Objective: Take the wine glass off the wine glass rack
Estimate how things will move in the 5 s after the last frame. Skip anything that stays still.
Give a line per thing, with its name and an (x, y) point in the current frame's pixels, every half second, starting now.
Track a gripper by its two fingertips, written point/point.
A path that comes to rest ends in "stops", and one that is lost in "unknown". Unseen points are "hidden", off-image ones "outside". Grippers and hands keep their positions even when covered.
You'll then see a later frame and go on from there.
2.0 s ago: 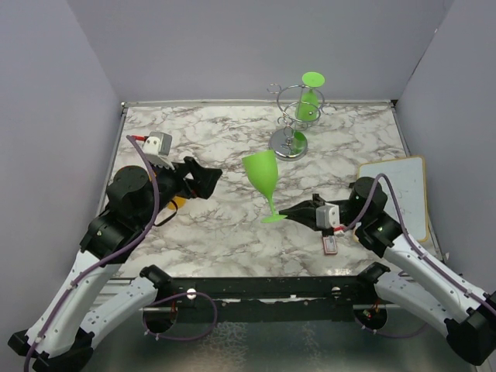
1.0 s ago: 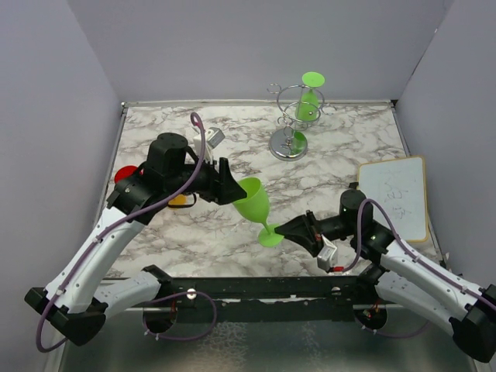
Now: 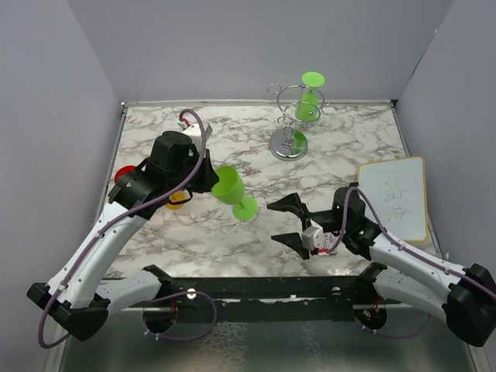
green plastic wine glass: (231, 189) (219, 181) (205, 181) stops
robot's left gripper: (218, 179)/(219, 179) (204, 172)/(205, 172) (191, 172)/(192, 172) (188, 174)/(189, 174) (181, 168)/(192, 168) (181, 156)/(205, 157) (202, 171)/(223, 179) (208, 173)/(227, 181) (210, 168)/(229, 175) stops
robot's right gripper: (271, 237)/(267, 207) (262, 173)/(284, 158) (287, 158)/(311, 153) (289, 158)/(313, 153) (293, 160)/(317, 155) (332, 138)/(365, 136) (324, 104)/(357, 107) (336, 74)/(356, 87) (321, 84)/(327, 96) (322, 77)/(324, 87) (322, 75)/(323, 81)

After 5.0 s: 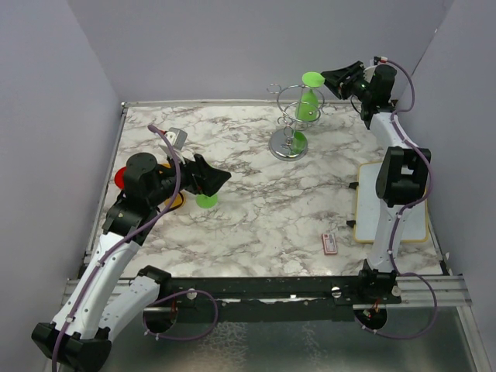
green plastic wine glass: (309, 101) (309, 101) (311, 101) (309, 101) (309, 101) (310, 101) (312, 99) (315, 95) (318, 85) (337, 83) (365, 84)
robot's right gripper: (322, 75)/(323, 81) (321, 78)/(321, 82) (321, 79)/(321, 81) (319, 79)/(319, 81) (315, 76)/(316, 79) (313, 77)/(313, 80) (312, 78)/(312, 79) (319, 75)/(319, 76) (330, 61)/(330, 61) (342, 65)/(342, 66) (372, 70)/(373, 70)

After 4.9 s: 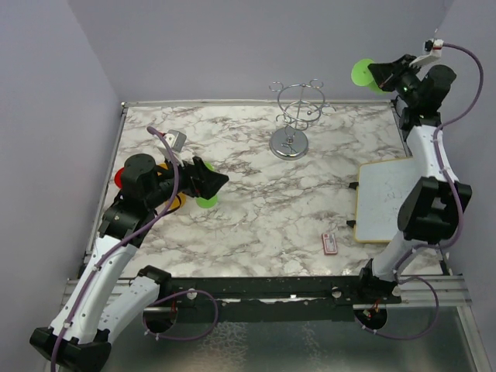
green plastic wine glass: (374, 77) (321, 115) (267, 153) (241, 196) (239, 196) (236, 198) (235, 193) (231, 178) (236, 176) (240, 179) (241, 181)
robot's left gripper: (208, 170)/(228, 176) (208, 170)/(228, 176) (194, 162)/(217, 166) (184, 170)/(207, 170) (208, 180)/(226, 181) (220, 189)/(227, 189) (221, 188)/(222, 188) (216, 167)/(216, 167) (217, 166)/(218, 166) (230, 173)/(230, 173) (229, 171)/(229, 171)
robot's right gripper: (369, 66)/(370, 66) (346, 128)/(347, 127) (276, 194)/(276, 193) (258, 230)/(258, 230) (254, 230)/(254, 229) (254, 229)/(253, 229) (253, 228)/(250, 224) (258, 232)/(259, 206) (277, 186)/(304, 170) (299, 163)/(324, 160) (297, 167)/(321, 162)

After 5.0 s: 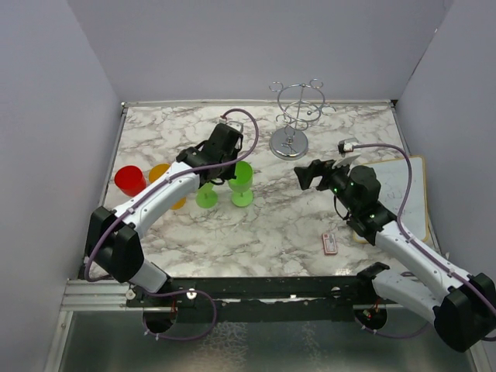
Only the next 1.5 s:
robot's left gripper: (229, 171)/(229, 171) (227, 171)/(230, 171) (219, 163)/(231, 166) (179, 113)/(210, 116)
robot's right gripper: (297, 167)/(321, 162) (298, 168)/(322, 163) (300, 162)/(325, 157) (318, 132)/(348, 129)

